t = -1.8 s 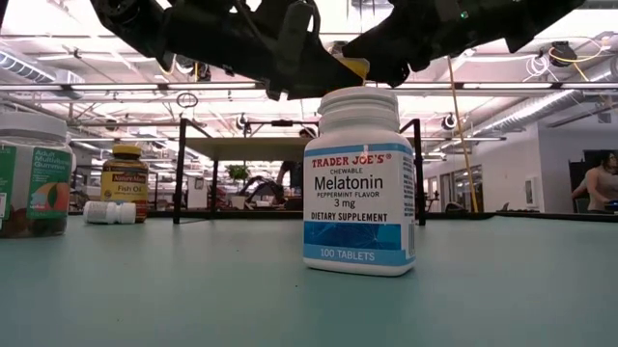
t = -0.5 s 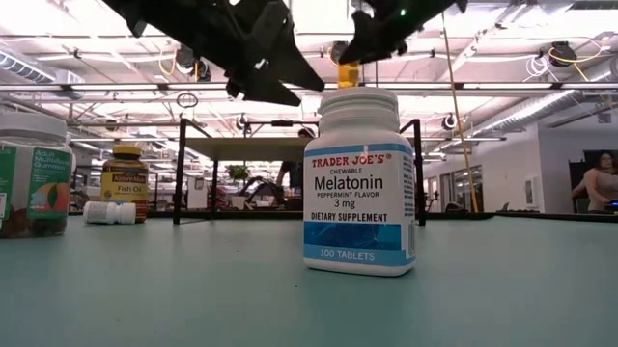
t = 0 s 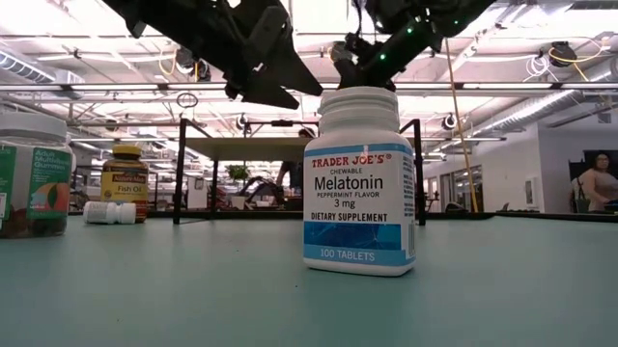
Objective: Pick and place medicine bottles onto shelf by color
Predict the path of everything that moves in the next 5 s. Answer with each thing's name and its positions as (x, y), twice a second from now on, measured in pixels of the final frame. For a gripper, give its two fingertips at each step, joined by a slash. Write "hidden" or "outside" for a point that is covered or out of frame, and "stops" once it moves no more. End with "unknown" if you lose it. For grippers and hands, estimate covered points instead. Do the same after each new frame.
robot's left gripper: (300, 105)/(322, 92) (300, 105)/(322, 91) (300, 105)/(322, 91) (300, 105)/(322, 91) (298, 108)/(320, 95) (294, 115)/(316, 102) (294, 114)/(317, 102) (294, 114)/(317, 102) (277, 135)/(293, 133) (296, 147)/(264, 135) (346, 188)/(272, 200)
robot's right gripper: (333, 105)/(344, 106) (333, 111)/(343, 112) (336, 114)/(345, 115) (335, 114)/(346, 115) (332, 87)/(342, 87) (342, 114)/(346, 107) (345, 120)/(347, 116) (344, 117)/(346, 114) (326, 106)/(328, 105) (378, 57)/(351, 85) (363, 68)/(348, 90)

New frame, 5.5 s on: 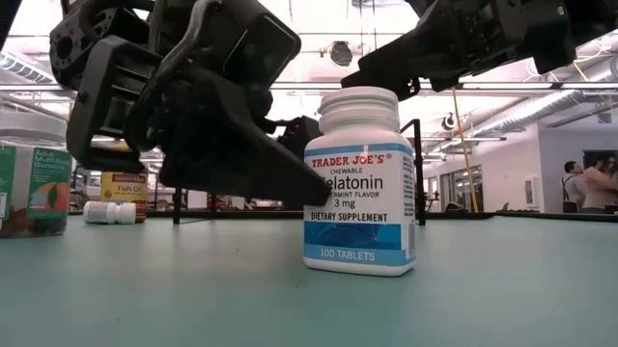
white and blue melatonin bottle: (359, 183) (363, 178) (359, 151) (354, 137) (355, 141) (355, 138) (351, 98) (351, 95) (351, 92) (349, 100) (348, 116)
robot's left gripper: (364, 197)/(325, 196) (368, 192)/(361, 192) (342, 140)/(349, 140) (344, 142)/(352, 142) (343, 142)/(353, 141) (331, 159)/(349, 161) (334, 157)/(353, 156) (336, 153)/(353, 155) stops
robot's right gripper: (360, 65)/(344, 84) (359, 65)/(344, 85) (363, 69)/(350, 91) (355, 93)/(349, 106) (351, 102)/(349, 110) (354, 105)/(354, 111) (344, 63)/(346, 68) (342, 71)/(345, 72) (345, 51)/(351, 53) (339, 84)/(343, 87) (339, 95)/(344, 100)

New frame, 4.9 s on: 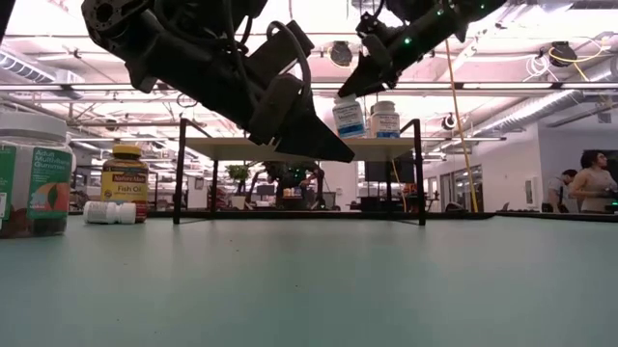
robot's left gripper: (338, 151)/(353, 157) (338, 151)/(353, 157) (338, 151)/(352, 157) (338, 151)/(352, 157) (326, 156)/(345, 165) (313, 135)/(333, 143) (195, 111)/(218, 111) (136, 101)/(160, 106) (106, 118)/(135, 128) (115, 135)/(142, 142) (120, 155)/(141, 161)
robot's right gripper: (340, 96)/(345, 99) (344, 103)/(349, 106) (345, 105)/(349, 105) (345, 95)/(348, 94) (337, 72)/(337, 75) (326, 55)/(325, 60) (349, 42)/(340, 50) (342, 30)/(337, 37) (341, 37)/(337, 43) stops

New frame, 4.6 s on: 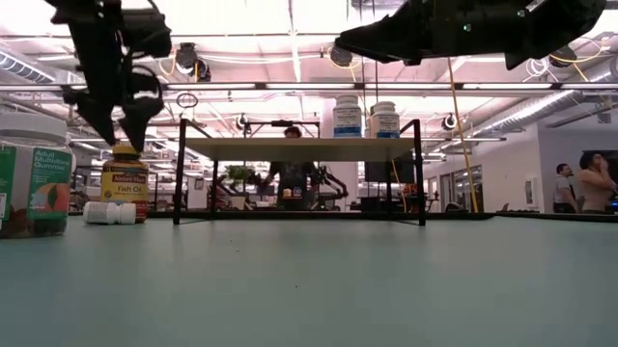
yellow fish oil bottle: (125, 184) (128, 184) (132, 184) (129, 184) (125, 183) (120, 180) (118, 131) (163, 79) (219, 119) (243, 172) (243, 172)
robot's left gripper: (113, 145)/(140, 152) (125, 155)/(142, 159) (126, 155)/(140, 159) (121, 154)/(144, 160) (122, 152)/(143, 159) (125, 155)/(140, 159) (117, 103)/(133, 104) (157, 56)/(168, 44) (225, 81)/(234, 72) (251, 127)/(263, 124) (252, 117)/(266, 110)
robot's right gripper: (341, 37)/(337, 43) (342, 38)/(337, 46) (343, 48)/(338, 55) (343, 46)/(338, 53) (344, 47)/(339, 51) (345, 51)/(339, 55) (345, 51)/(339, 56) (343, 56)/(339, 68) stops

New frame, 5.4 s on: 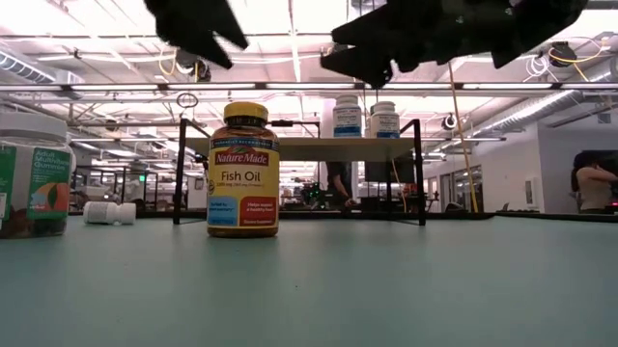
yellow fish oil bottle: (243, 172) (243, 172) (243, 172) (243, 172) (241, 171) (254, 171) (273, 136) (287, 64) (299, 36) (297, 98) (304, 115)
robot's left gripper: (233, 67)/(247, 49) (187, 116)/(191, 109) (188, 146)/(192, 144) (195, 145)/(201, 142) (196, 145)/(201, 143) (197, 145)/(201, 143) (196, 146)/(203, 141) (193, 150)/(206, 138) (193, 151)/(206, 137) (196, 152)/(208, 143) (197, 151)/(208, 143)
robot's right gripper: (331, 36)/(322, 63) (257, 66)/(258, 92) (228, 72)/(241, 87) (243, 106)/(254, 117) (236, 126)/(243, 135) (245, 119)/(250, 127) (256, 89)/(257, 101) (288, 2)/(283, 16) (301, 1)/(306, 5) (291, 83)/(297, 86) (298, 96)/(304, 101)

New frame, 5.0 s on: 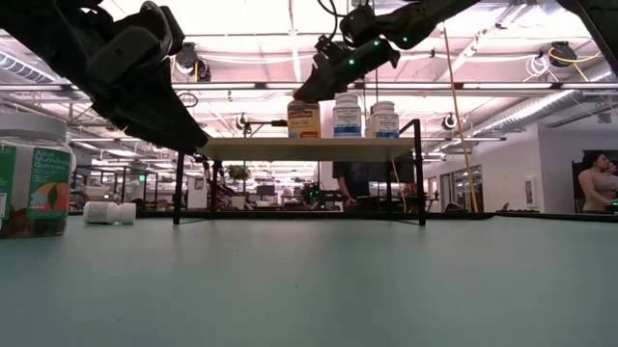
robot's left gripper: (197, 151)/(208, 143) (197, 151)/(208, 143) (198, 151)/(209, 142) (198, 151)/(208, 143) (194, 153)/(207, 139) (200, 150)/(217, 135) (202, 152)/(221, 141) (190, 179)/(211, 171) (209, 160)/(224, 149) (205, 109)/(211, 94) (123, 120)/(117, 106)
robot's right gripper: (298, 96)/(304, 101) (303, 84)/(309, 88) (301, 82)/(308, 87) (298, 60)/(303, 65) (330, 12)/(328, 23) (402, 58)/(388, 65) (429, 42)/(408, 53) (421, 56)/(402, 69) (375, 104)/(361, 116) (348, 134)/(336, 145) (351, 142)/(339, 152)

